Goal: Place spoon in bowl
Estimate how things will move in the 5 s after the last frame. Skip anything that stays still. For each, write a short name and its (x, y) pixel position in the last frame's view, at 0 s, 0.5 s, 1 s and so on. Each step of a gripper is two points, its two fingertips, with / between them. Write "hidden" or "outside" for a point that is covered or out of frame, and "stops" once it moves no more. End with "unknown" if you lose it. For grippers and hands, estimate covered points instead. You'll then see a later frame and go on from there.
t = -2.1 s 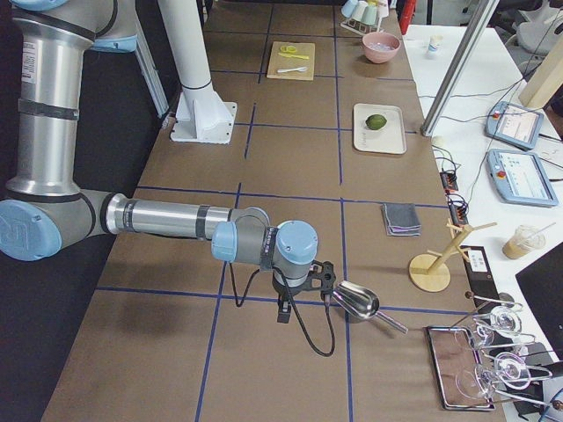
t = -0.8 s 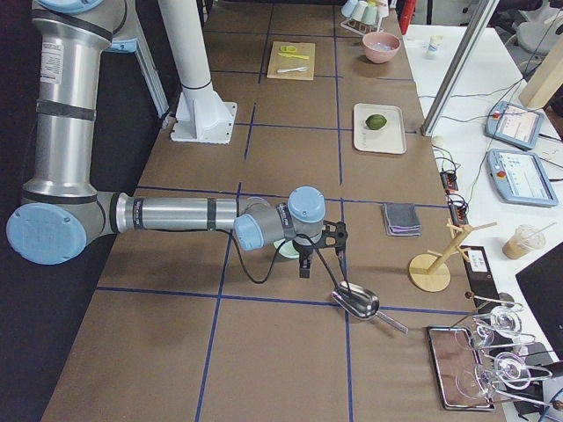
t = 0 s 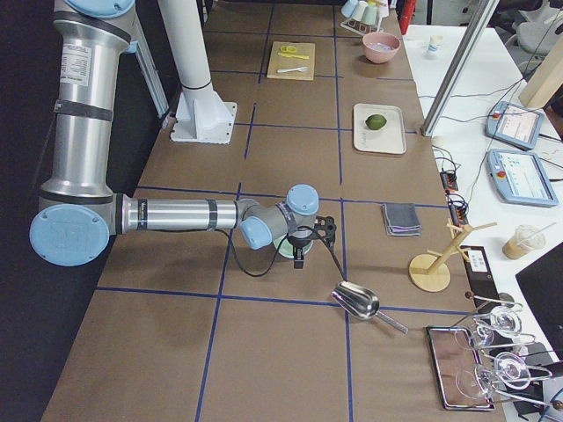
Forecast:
light green bowl: (293, 245) (293, 245) (294, 243) (309, 186) (312, 141) (306, 119) stops
robot's left gripper: outside/(303, 0) outside/(303, 0) outside/(303, 0) outside/(304, 0) outside outside outside outside outside outside/(317, 5) (323, 9)/(319, 15)
robot's right gripper: (297, 243)/(297, 265) (294, 253)/(294, 260) (298, 240)/(298, 241) (313, 182)/(313, 183) (306, 138)/(306, 139) (302, 125)/(302, 126) (303, 125)/(302, 125) (301, 125)/(299, 127) (321, 114)/(317, 127) (342, 143)/(341, 162) (335, 215)/(343, 240)

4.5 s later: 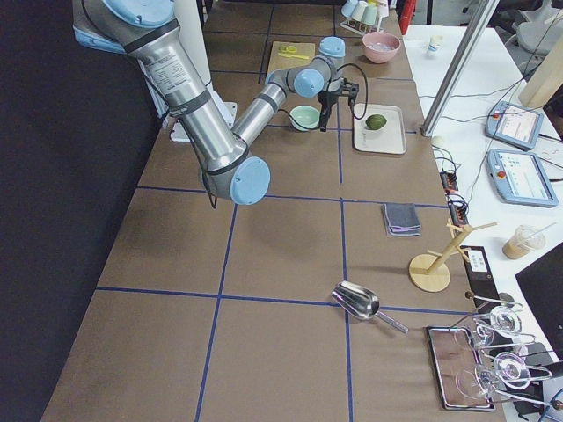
robot's left gripper: outside/(317, 5) (323, 8)/(319, 15) (316, 25)/(315, 32) (304, 45)/(305, 54) (294, 63)/(296, 73) (293, 70)/(294, 76) (291, 72)/(292, 75) (291, 73)/(292, 74) (291, 73)/(292, 74) (294, 72)/(294, 73) (301, 79)/(301, 80)
robot's right gripper: (341, 142)/(340, 161) (336, 214)/(343, 239) (294, 267)/(299, 297) (290, 270)/(294, 300) (291, 269)/(294, 300) (292, 268)/(296, 299) (293, 267)/(296, 298) (292, 268)/(295, 299) stops

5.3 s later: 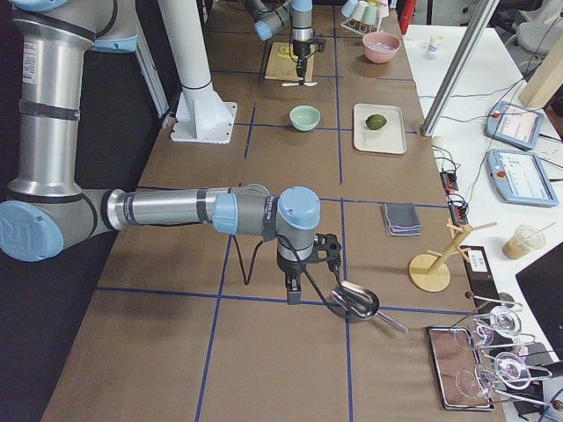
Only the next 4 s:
white spoon: (301, 84) (302, 99) (301, 105) (299, 110) (298, 114) stops
robot's left gripper: (302, 86)/(301, 87) (304, 103)/(303, 104) (307, 112)/(307, 113) (309, 110)/(306, 116) (310, 98)/(305, 107) (328, 56)/(321, 66) (336, 16)/(330, 24) outside/(319, 0) outside

